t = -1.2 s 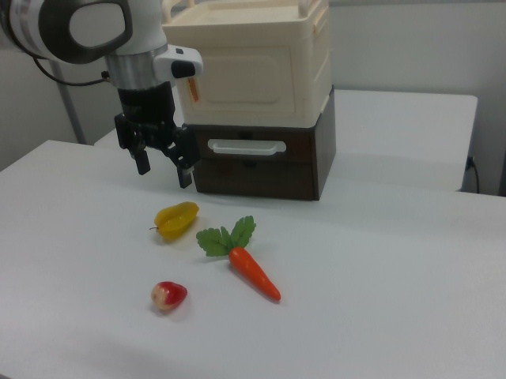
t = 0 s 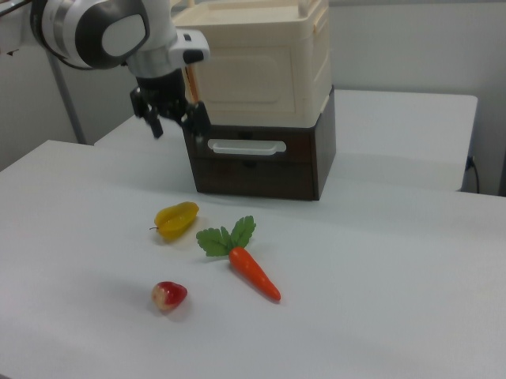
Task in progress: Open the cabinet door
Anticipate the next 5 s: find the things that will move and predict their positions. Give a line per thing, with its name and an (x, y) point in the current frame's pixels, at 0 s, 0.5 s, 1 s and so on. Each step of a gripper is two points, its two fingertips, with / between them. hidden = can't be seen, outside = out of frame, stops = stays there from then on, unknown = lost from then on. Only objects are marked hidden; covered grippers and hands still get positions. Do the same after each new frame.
cream cabinet door with orange handle: (236, 81) (236, 81) (236, 81) (236, 81) (236, 81) (236, 81) (236, 80) (236, 82) (236, 86) (239, 93) (247, 99)
gripper: (208, 146)/(172, 136) (209, 99)/(175, 93) (218, 92)/(186, 87) (225, 90)/(194, 85) (218, 85)/(188, 80) (211, 86)/(191, 83) (205, 86)/(199, 85) (202, 89)/(197, 88) (198, 97)/(192, 96) (197, 124)/(193, 123) (202, 159)/(177, 151)

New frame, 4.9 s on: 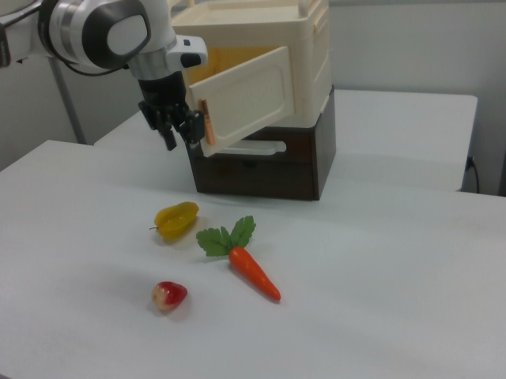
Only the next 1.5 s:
cream cabinet door with orange handle: (244, 99) (256, 101) (269, 103) (276, 104)
gripper: (204, 153)/(187, 148) (199, 166)/(166, 155) (197, 180)/(164, 169) (212, 176)/(173, 167)

